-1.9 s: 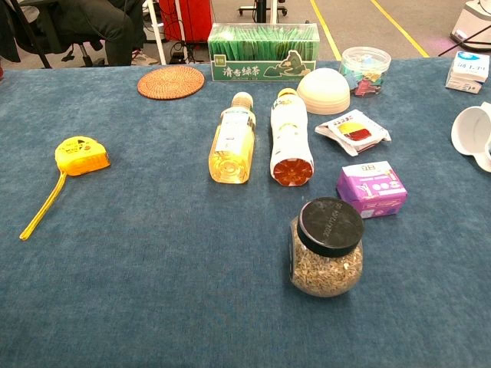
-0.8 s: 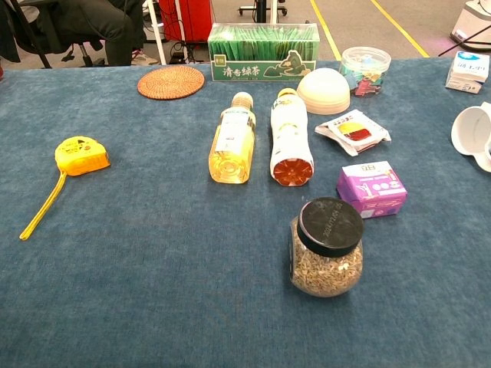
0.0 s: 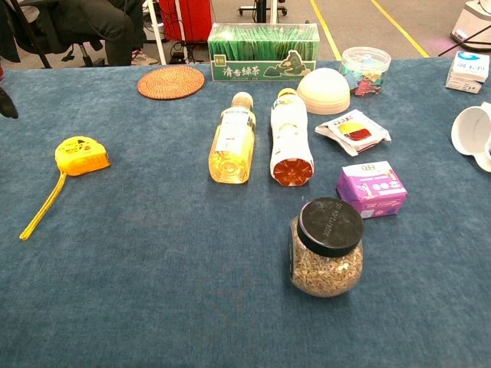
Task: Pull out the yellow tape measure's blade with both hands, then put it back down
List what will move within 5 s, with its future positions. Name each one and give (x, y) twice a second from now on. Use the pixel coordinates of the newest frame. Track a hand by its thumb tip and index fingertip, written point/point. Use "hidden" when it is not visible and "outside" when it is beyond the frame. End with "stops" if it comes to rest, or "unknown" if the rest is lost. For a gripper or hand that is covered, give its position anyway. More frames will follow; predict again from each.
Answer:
yellow tape measure: (81, 156) (81, 156) (81, 156) (81, 154) (81, 153) (83, 151) (95, 132) (123, 106) (175, 79) (234, 64) (293, 58)
left robot hand: (0, 156)/(15, 117) (56, 162)/(67, 124) (72, 167)/(81, 131) (72, 165)/(81, 130) (73, 165)/(85, 130) (77, 164)/(88, 133) (88, 146)/(103, 114) (113, 122)/(135, 87) (161, 96)/(193, 59) (218, 79)/(255, 41) (277, 74)/(311, 35)
right robot hand: outside outside outside outside outside outside outside outside outside (471, 88)/(479, 55) (433, 89)/(455, 56)

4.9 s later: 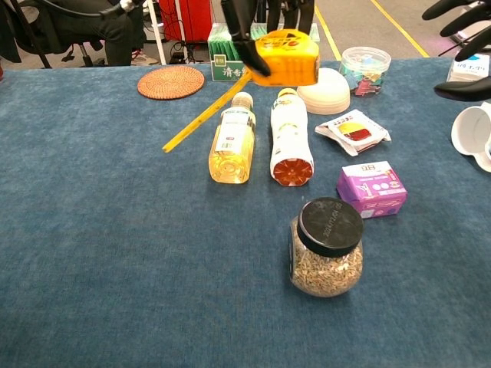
yellow tape measure: (285, 58) (328, 59) (361, 60) (388, 61) (389, 66) (384, 68) (380, 67) (362, 67) (350, 64) (340, 60) (324, 56)
left robot hand: (268, 74)/(304, 35) (316, 74)/(341, 35) (350, 76)/(370, 35) (378, 78)/(393, 35) (379, 81)/(394, 39) (376, 83)/(387, 42) (372, 80)/(382, 40) (353, 81)/(365, 42) (342, 78)/(354, 39) (332, 73)/(345, 35) (316, 69)/(330, 32)
right robot hand: (436, 90)/(456, 59) (423, 85)/(450, 46) (409, 78)/(439, 45) (398, 73)/(429, 44) (392, 72)/(423, 48) (394, 68)/(423, 52) (394, 69)/(425, 53) (402, 67)/(436, 53) (426, 48)/(435, 46) (450, 29)/(434, 38) (457, 30)/(440, 39)

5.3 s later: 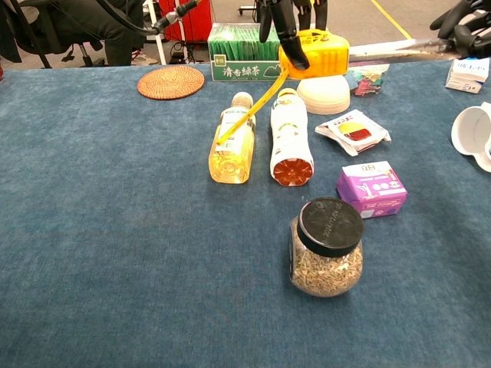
yellow tape measure: (314, 55) (277, 57) (218, 60) (177, 61) (150, 63) (141, 67) (156, 68) (158, 70) (123, 73) (61, 105) (47, 142)
left robot hand: (305, 67)/(320, 31) (267, 68)/(287, 33) (207, 72)/(231, 38) (166, 72)/(194, 40) (138, 75)/(168, 44) (129, 78)/(158, 48) (144, 79)/(173, 49) (146, 81)/(175, 50) (111, 86)/(140, 53) (50, 120)/(77, 84) (37, 156)/(61, 121)
right robot hand: (460, 30)/(443, 38) (471, 27)/(453, 35) (488, 29)/(477, 36) (489, 31)/(487, 38) outside outside outside (487, 72)/(483, 34) (476, 75)/(488, 41) outside outside

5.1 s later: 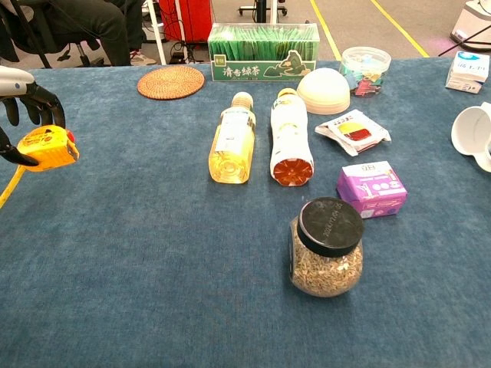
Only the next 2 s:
yellow tape measure: (47, 149) (64, 175) (74, 188) stops
left robot hand: (37, 163)/(61, 129) (38, 176)/(69, 137) (29, 148)/(59, 97) outside outside

